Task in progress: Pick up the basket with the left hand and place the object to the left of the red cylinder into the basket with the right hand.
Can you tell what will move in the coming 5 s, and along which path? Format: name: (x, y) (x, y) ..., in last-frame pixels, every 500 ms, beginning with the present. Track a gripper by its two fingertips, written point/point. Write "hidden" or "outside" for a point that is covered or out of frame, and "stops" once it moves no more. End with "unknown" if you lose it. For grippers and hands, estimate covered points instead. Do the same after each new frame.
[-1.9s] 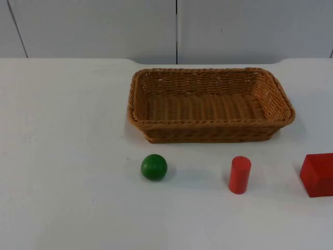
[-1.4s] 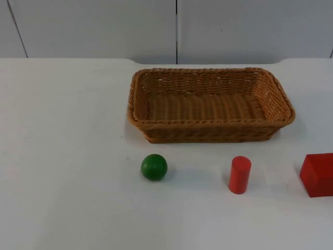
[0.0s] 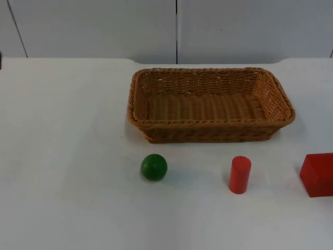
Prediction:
brown wicker basket: (211, 104) (211, 104) (211, 104) (213, 105) (227, 83) (222, 22) (150, 9) (122, 5) (108, 0) stops
robot's left gripper: outside (50, 66)/(96, 61) (112, 86)/(149, 81) (138, 109)/(154, 106) (158, 91)/(162, 89) outside outside outside outside stops
robot's right gripper: outside outside outside outside outside outside outside outside (325, 171)/outside (187, 231)/(226, 189) (157, 200)/(196, 157)

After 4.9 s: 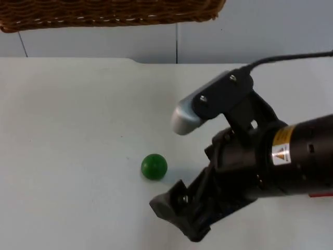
green ball: (154, 167) (154, 167) hidden hidden hidden (215, 206) (263, 191) hidden hidden hidden hidden
robot's right gripper: (161, 202)/(201, 161) (148, 193)/(183, 156) (133, 189)/(165, 156) (134, 183)/(161, 156) (151, 191)/(166, 175) (204, 231)/(219, 206) outside outside outside outside outside

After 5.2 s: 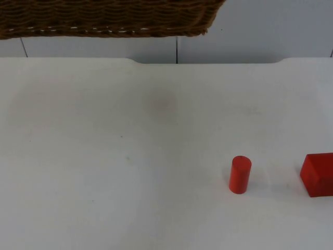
brown wicker basket: (103, 3) (104, 6) (108, 18) (132, 73) (140, 109) (140, 114) stops
green ball: hidden hidden (93, 22) (131, 91) (139, 126) (139, 131) stops
robot's left gripper: outside outside (9, 11)/(14, 7) (64, 74)/(69, 71) (79, 117)/(83, 115) (69, 108)/(101, 93) (15, 53)/(56, 41) outside outside outside outside

